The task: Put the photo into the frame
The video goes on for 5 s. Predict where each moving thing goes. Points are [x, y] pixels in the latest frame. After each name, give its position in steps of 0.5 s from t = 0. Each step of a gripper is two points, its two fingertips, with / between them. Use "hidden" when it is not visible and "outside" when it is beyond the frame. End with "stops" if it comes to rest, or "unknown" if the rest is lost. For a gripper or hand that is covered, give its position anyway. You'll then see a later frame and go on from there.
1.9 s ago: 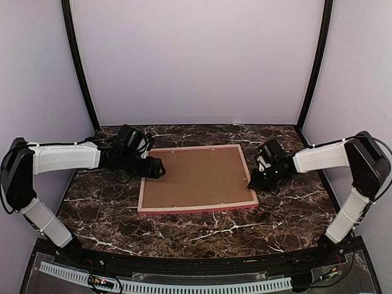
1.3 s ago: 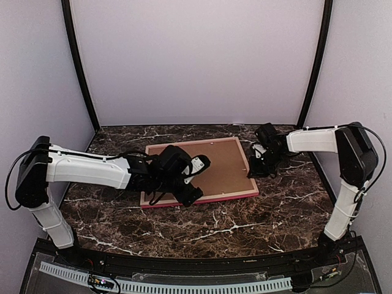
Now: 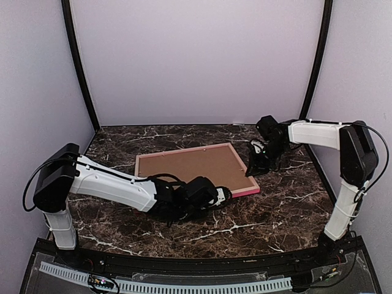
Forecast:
pink picture frame with sunset photo: [190, 173] [189, 169] [190, 163] [192, 156] [188, 148] [178, 143] [170, 138] [167, 142] [171, 153] [177, 163] [181, 172]
robot's left gripper: [199, 192]/[203, 202] [200, 187]/[202, 194] [207, 172]/[208, 179] [213, 146]/[215, 153] [195, 126]/[197, 132] [178, 112]/[180, 117] [159, 100]/[162, 101] [148, 107]/[151, 105] [143, 129]/[145, 125] [143, 145]/[146, 137] [146, 164]/[151, 152]
robot's right gripper: [247, 175]/[250, 175] [243, 161]/[251, 162] [253, 131]/[262, 134] [265, 120]/[275, 123] [269, 114]/[281, 118] [254, 116]/[266, 118] [248, 118]/[259, 118] [248, 120]/[259, 121] [246, 124]/[257, 126] [242, 129]/[253, 131] [237, 136]/[249, 137]

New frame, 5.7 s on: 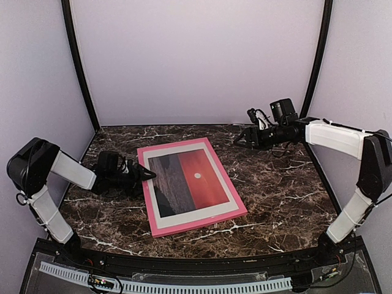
pink picture frame with sunset photo: [187, 183] [187, 183] [187, 183] [187, 183] [187, 183] [192, 184] [198, 188] [199, 192] stops
robot's left gripper: [148, 187]/[155, 175] [130, 180]/[143, 171] [127, 144]/[142, 138] [147, 143]/[159, 139] [151, 148]/[162, 144] [142, 160]/[152, 157] [141, 198]/[152, 196] [127, 190]/[142, 187] [103, 147]/[126, 145] [91, 138]/[114, 135] [90, 148]/[113, 147]
robot's right gripper: [234, 143]/[246, 145] [234, 156]/[246, 157] [223, 210]/[235, 204] [227, 233]/[238, 225] [218, 228]/[231, 222] [227, 208]/[242, 207] [241, 183]/[257, 184] [242, 169]/[261, 168] [256, 144]/[279, 142] [273, 137]/[297, 135] [280, 145]/[305, 143]

